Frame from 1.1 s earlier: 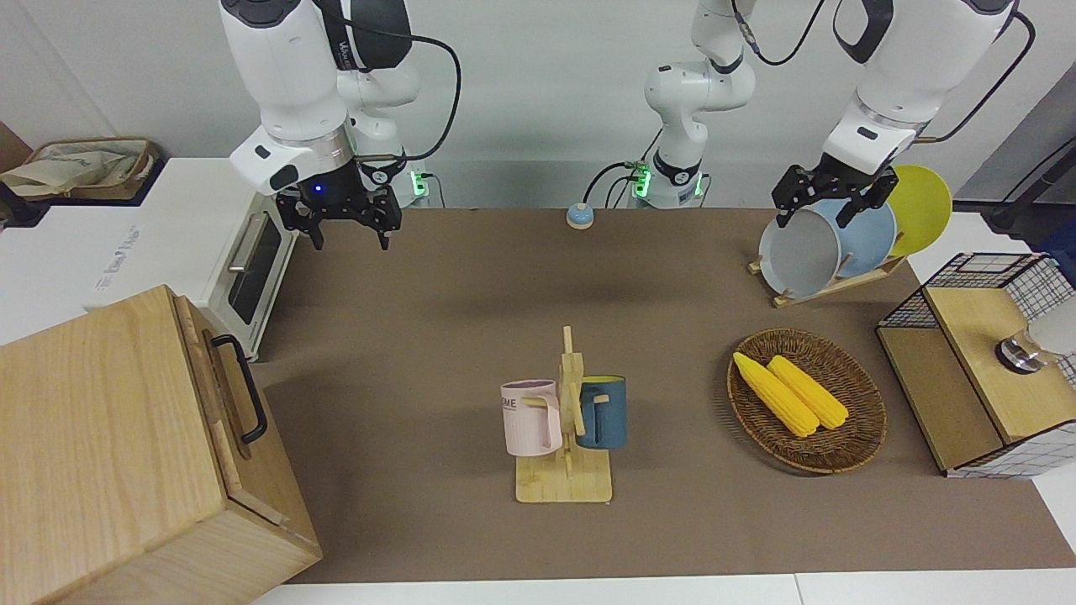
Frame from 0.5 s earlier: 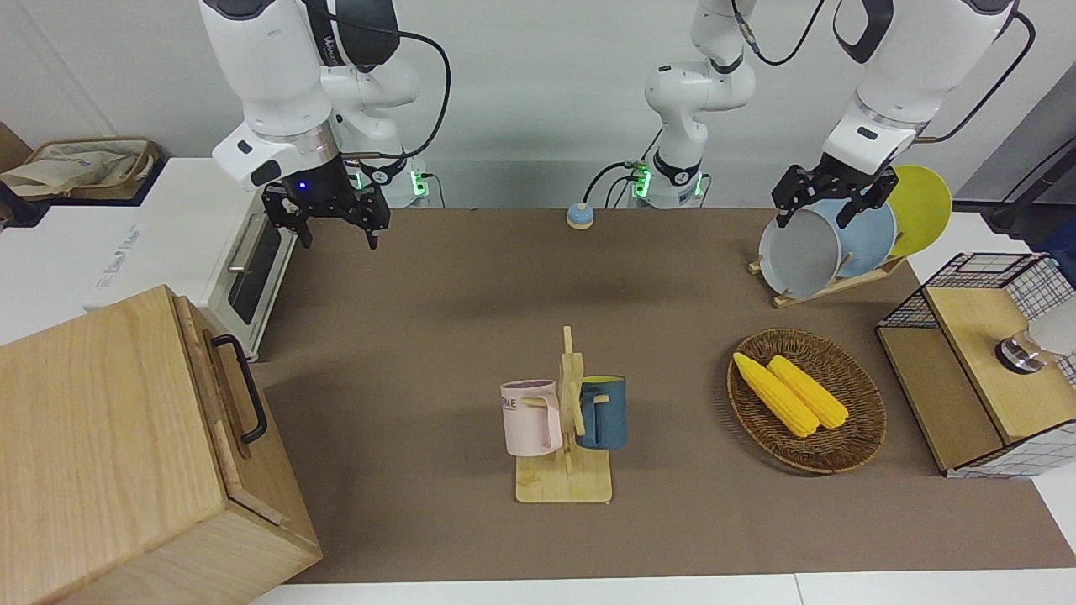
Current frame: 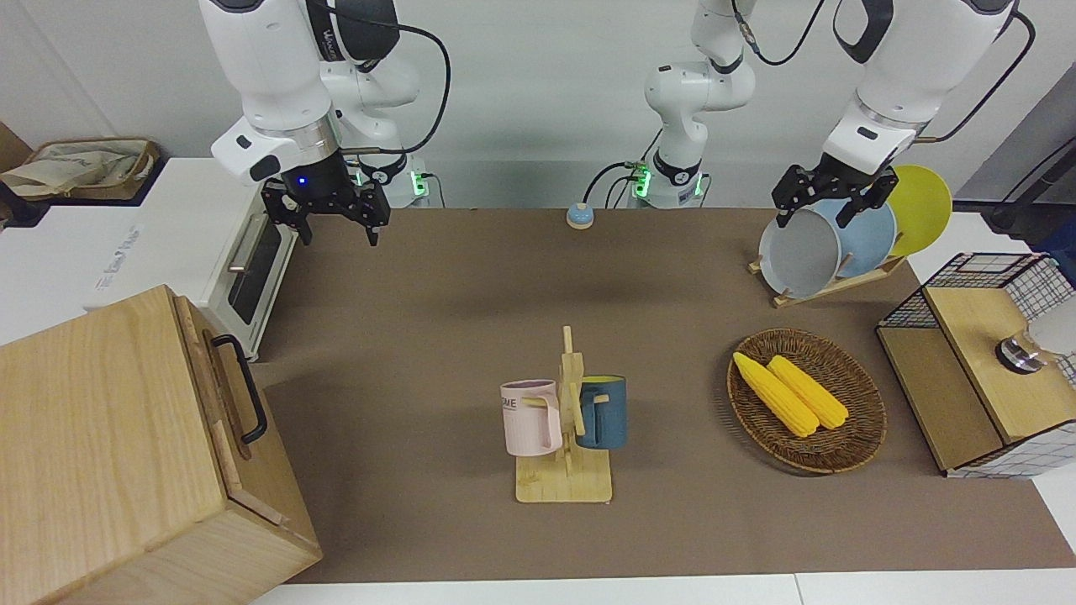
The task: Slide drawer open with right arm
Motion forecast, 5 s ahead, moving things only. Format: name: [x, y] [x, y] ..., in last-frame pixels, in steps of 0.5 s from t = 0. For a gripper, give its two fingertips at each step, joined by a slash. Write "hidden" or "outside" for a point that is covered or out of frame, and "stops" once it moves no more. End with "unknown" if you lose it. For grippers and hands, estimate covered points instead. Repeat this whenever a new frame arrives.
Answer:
left gripper: [306, 245]/[373, 245] [303, 244]/[370, 245] [301, 236]/[369, 246] [300, 227]/[368, 247] [306, 246]/[361, 281] [296, 292]/[342, 320] [265, 326]/[305, 355] [240, 344]/[275, 371] [222, 346]/[256, 377] [223, 359]/[244, 378] [224, 371]/[232, 380]

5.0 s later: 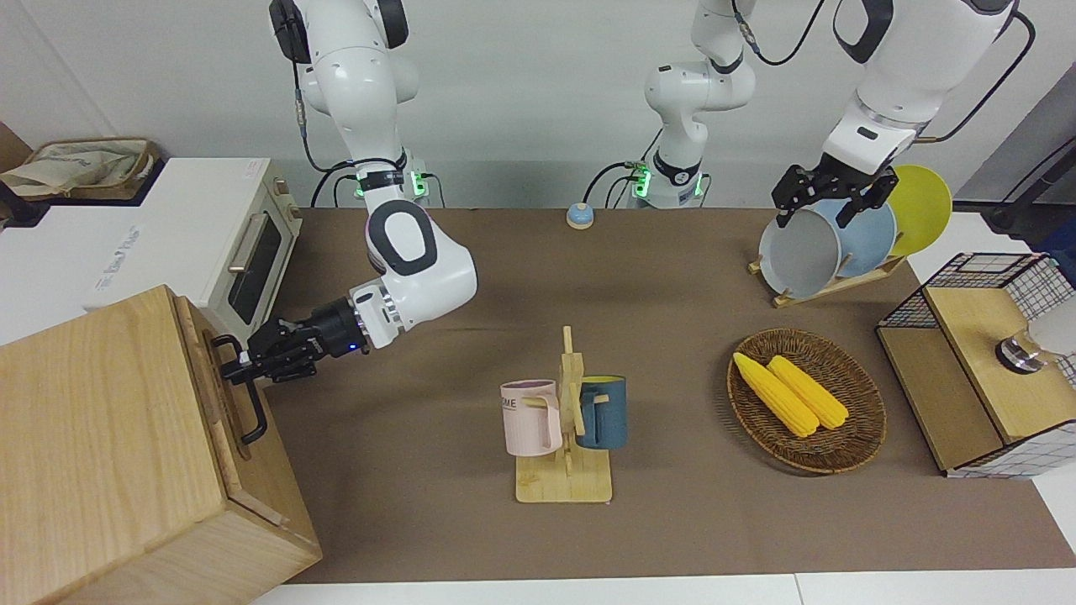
wooden drawer with black handle: [138, 449] [152, 442] [207, 418] [265, 393] [283, 385] [300, 378] [311, 373] stops
small green packet: hidden hidden [256, 368] [316, 342] [335, 333] [354, 325] [365, 319] stops
left gripper: [224, 371]/[232, 380] [241, 366]/[249, 373] [296, 341]/[304, 349] [356, 315]/[365, 324] [375, 299]/[388, 316] [394, 283]/[411, 309] [409, 272]/[428, 306] [428, 265]/[451, 301] [452, 255]/[488, 286] [442, 238]/[493, 264] [394, 227]/[458, 245]

